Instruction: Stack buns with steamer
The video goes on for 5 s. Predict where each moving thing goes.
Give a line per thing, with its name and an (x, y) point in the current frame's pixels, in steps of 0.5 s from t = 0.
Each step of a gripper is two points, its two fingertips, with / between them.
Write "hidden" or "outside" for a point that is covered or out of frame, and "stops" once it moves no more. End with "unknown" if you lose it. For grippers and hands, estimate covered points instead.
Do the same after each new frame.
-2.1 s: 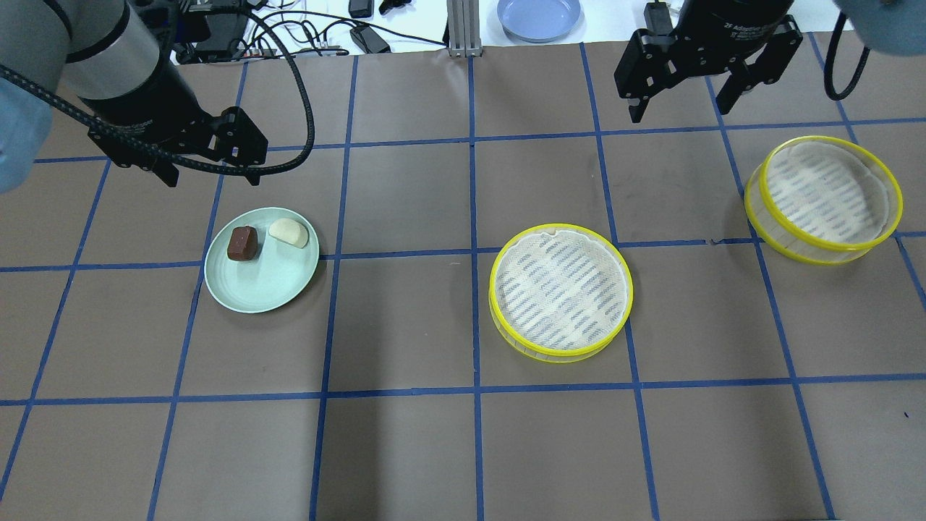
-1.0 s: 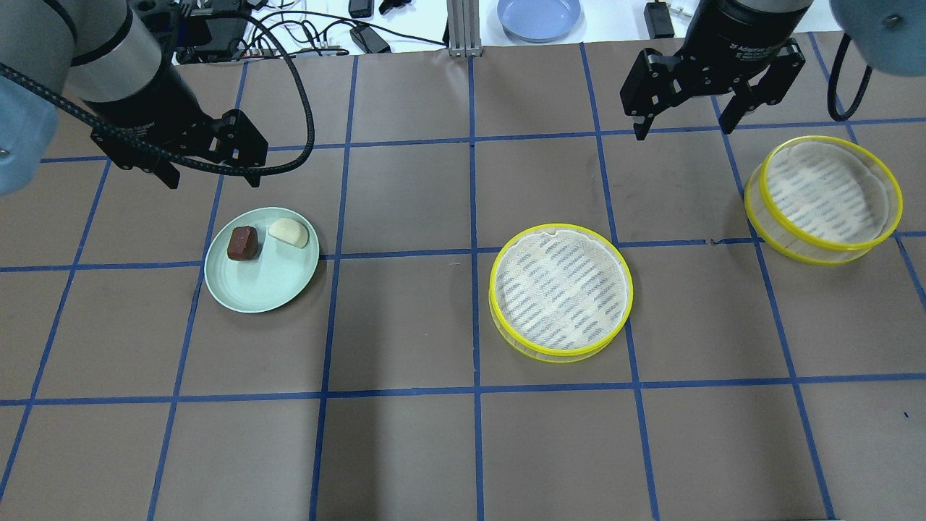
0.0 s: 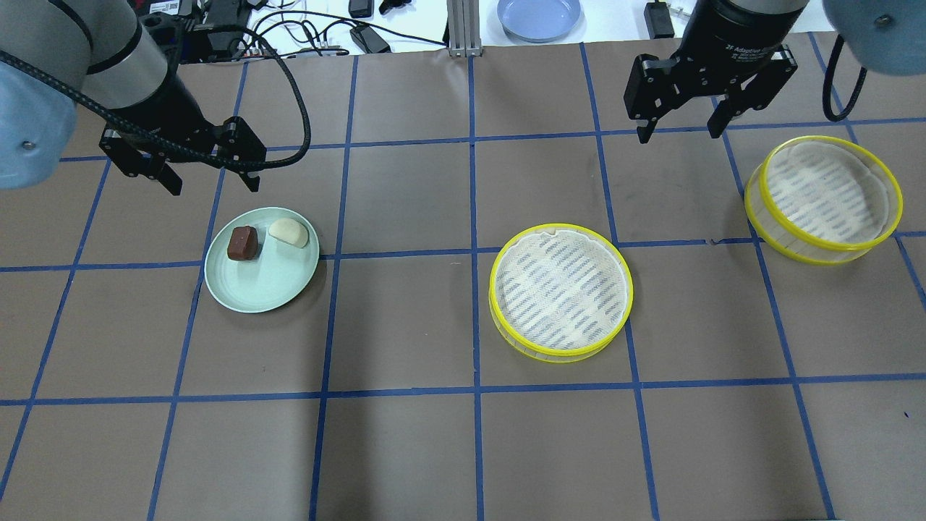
white bun: (288, 232) (288, 232) (288, 232) (288, 232) (288, 232) (289, 234) (291, 236) (305, 224) (328, 198) (399, 205) (506, 237)
yellow-rimmed steamer tray: (823, 200) (823, 200) (823, 200) (823, 200) (823, 200) (823, 200) (823, 200) (822, 200) (820, 200) (818, 194) (815, 182)
robot's left gripper: (184, 189)/(254, 185) (190, 186)/(252, 179) (228, 201)/(281, 193) (246, 214)/(295, 206) (260, 223)/(306, 214) (265, 228)/(308, 220) (276, 238)/(304, 233) (284, 236)/(291, 235) (292, 198)/(299, 196) (410, 193)/(414, 190) (506, 235)/(511, 232)
robot's right gripper: (644, 137)/(710, 132) (646, 127)/(725, 120) (705, 93)/(781, 83) (784, 103)/(848, 82) (844, 124)/(897, 97) (880, 149)/outside (880, 148)/outside (864, 161)/(911, 139) (859, 172)/(882, 162) (878, 159)/(882, 157) (875, 147)/(880, 145)

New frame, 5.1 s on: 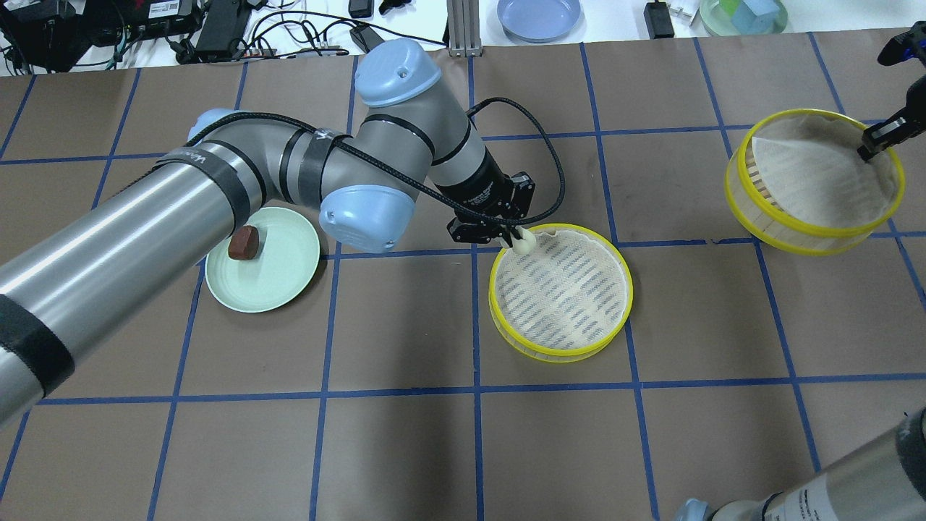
white bun: (521, 242) (540, 257) (559, 273) (564, 276) hidden hidden hidden hidden hidden hidden hidden
brown bun: (243, 243) hidden hidden (243, 243) (243, 243) (243, 243) (243, 243) (243, 243) (248, 247) (248, 227) (241, 189)
yellow-rimmed steamer tray: (815, 181) (765, 203) (716, 226) (666, 243) (601, 260) (582, 266) (576, 268) (570, 271) (562, 278) (558, 278) (557, 270)
robot's left gripper: (512, 243)/(516, 240) (529, 288)/(533, 285) (508, 294)/(541, 274) (431, 237)/(485, 214) (278, 177)/(336, 176) (222, 180)/(276, 186) (232, 204)/(281, 210) (227, 223)/(272, 228) (247, 247)/(269, 247) (246, 224)/(255, 223) (241, 182)/(248, 181)
robot's right gripper: (872, 149)/(877, 147) (836, 182)/(841, 180) (783, 205)/(789, 203) (735, 224)/(741, 223) (667, 241)/(673, 240) (646, 255)/(652, 254) (643, 252)/(649, 251) (639, 248)/(645, 247) (626, 255)/(632, 253) (627, 255)/(632, 254) (619, 235)/(625, 233)

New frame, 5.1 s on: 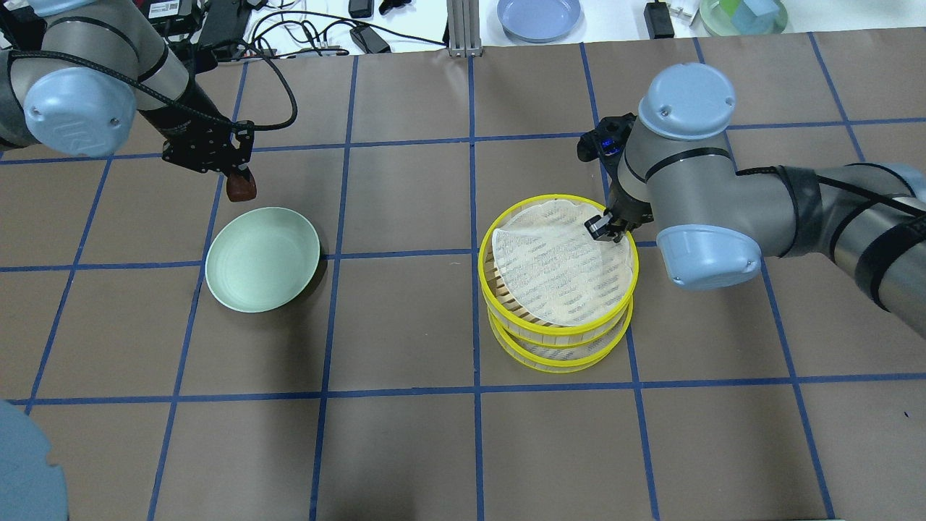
brown bun: (240, 184) (263, 178) (287, 178) (291, 180) (308, 181) (368, 189) (474, 237) (518, 274) (527, 284) stops
yellow-rimmed steamer tray: (557, 269) (561, 279) (564, 284) stops
robot's left gripper: (241, 180)/(248, 178) (267, 173)/(274, 171) (284, 172)/(292, 169) (289, 175)/(297, 172) (296, 177)/(303, 175) (363, 178)/(371, 175) (472, 232)/(481, 229) (515, 272)/(523, 269) (510, 284)/(532, 275) (495, 256)/(556, 237) (396, 189)/(459, 187)
robot's right gripper: (619, 234)/(624, 232) (619, 239)/(623, 236) (619, 243)/(624, 240) (620, 250)/(627, 246) (605, 236)/(652, 218) (616, 140)/(685, 128) (637, 100)/(722, 97) (640, 116)/(727, 120) (635, 126)/(721, 131) stops

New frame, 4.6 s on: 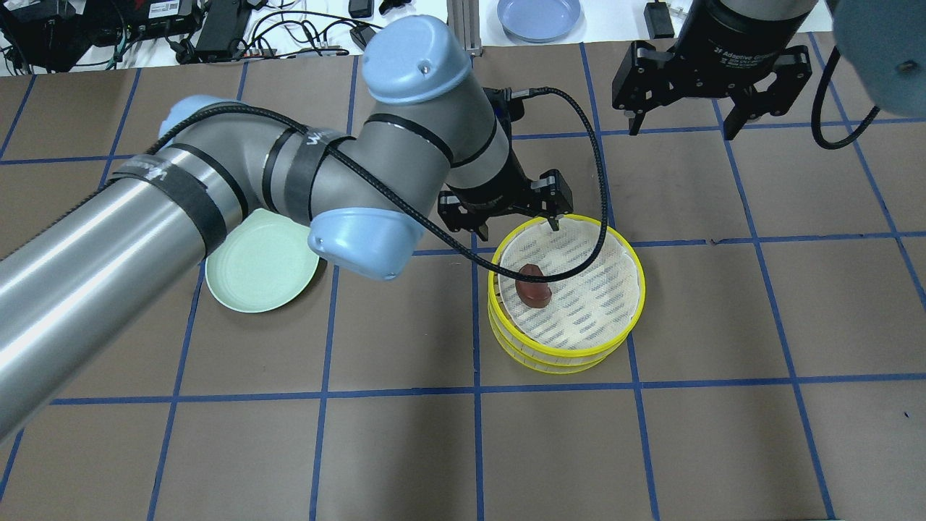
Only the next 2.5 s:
robot's left gripper: (485, 232)/(548, 222) (361, 180)/(426, 178) (249, 162)/(319, 157) (188, 159)/(263, 154) (170, 166)/(250, 160) (164, 176)/(245, 170)

